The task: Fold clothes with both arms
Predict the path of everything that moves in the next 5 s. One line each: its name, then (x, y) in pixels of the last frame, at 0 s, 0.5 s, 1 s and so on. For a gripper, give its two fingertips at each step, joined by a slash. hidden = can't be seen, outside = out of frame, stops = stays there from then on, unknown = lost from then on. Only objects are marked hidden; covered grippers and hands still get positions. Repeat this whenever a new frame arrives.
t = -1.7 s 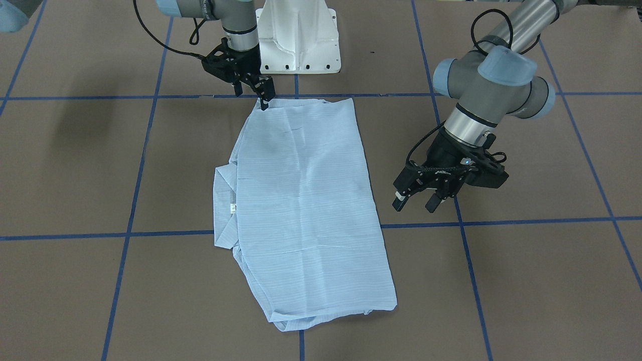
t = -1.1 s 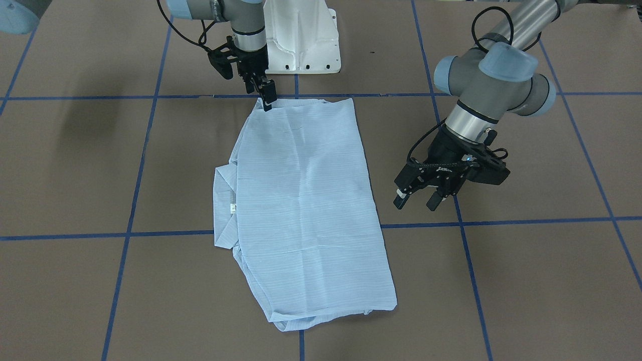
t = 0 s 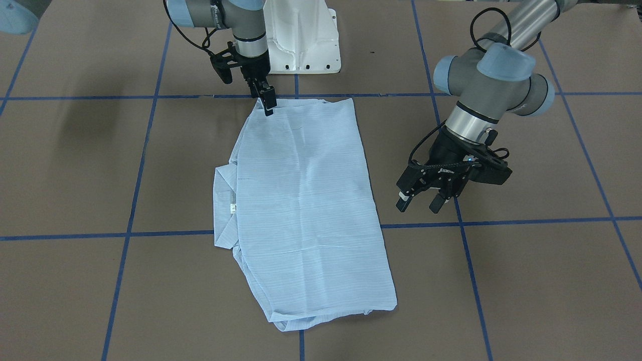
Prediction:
light blue shirt: (304, 216) (304, 216) (304, 215) (304, 215) (304, 215) (302, 209) (299, 204) (299, 203) (299, 203) (299, 201) (298, 189)
robot's left gripper: (431, 212)/(401, 211) (433, 213)/(403, 211) (434, 213)/(403, 211) (433, 212)/(403, 211) (422, 197)/(394, 195) (374, 126)/(350, 125) (354, 90)/(332, 93) (353, 91)/(332, 95) (347, 95)/(329, 99) (334, 94)/(334, 94) (329, 72)/(329, 72)
robot's right gripper: (268, 116)/(256, 100) (267, 115)/(258, 103) (267, 112)/(261, 105) (265, 108)/(265, 108) (265, 103)/(265, 103) (263, 95)/(263, 95) (262, 90)/(261, 90) (261, 90)/(261, 90) (261, 91)/(261, 91) (261, 91)/(260, 91) (257, 75)/(257, 75)

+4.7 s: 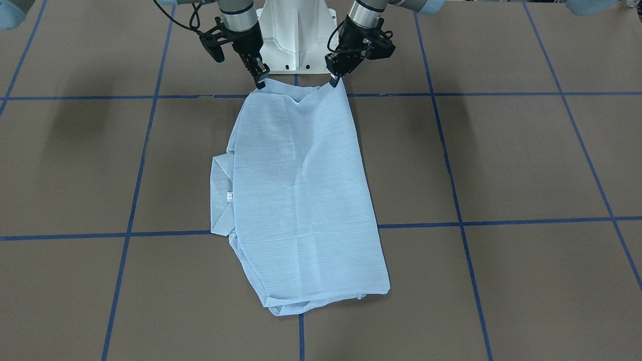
light blue shirt: (299, 201) (297, 181) (297, 181) (300, 196) (305, 209) (305, 213) stops
robot's left gripper: (333, 87)/(332, 87) (327, 58)/(327, 58) (331, 71)/(330, 71) (344, 126)/(344, 126) (357, 194)/(357, 194) (363, 234)/(363, 234) (376, 256)/(373, 257) (406, 256)/(374, 264) (463, 233)/(425, 229) (570, 211)/(529, 198) (634, 177)/(591, 161)
robot's right gripper: (261, 89)/(261, 89) (251, 66)/(251, 66) (248, 87)/(247, 86) (258, 139)/(257, 139) (267, 210)/(267, 209) (270, 254)/(270, 253) (269, 271)/(263, 264) (238, 285)/(212, 262) (123, 276)/(90, 259) outside outside

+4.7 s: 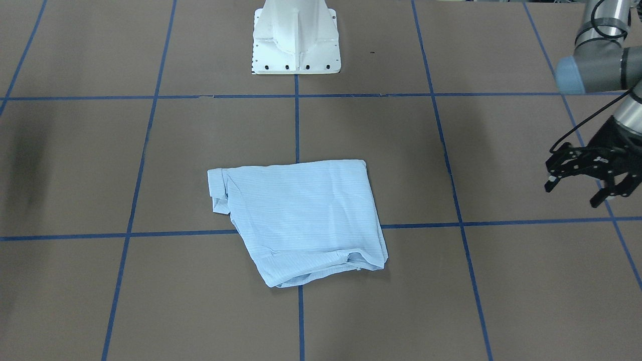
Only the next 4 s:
robot's left gripper: (604, 201)/(561, 186) outside/(603, 147) outside/(616, 144) outside/(634, 133) outside/(637, 129) outside/(638, 129) outside/(636, 124) outside/(635, 122) outside/(628, 119)

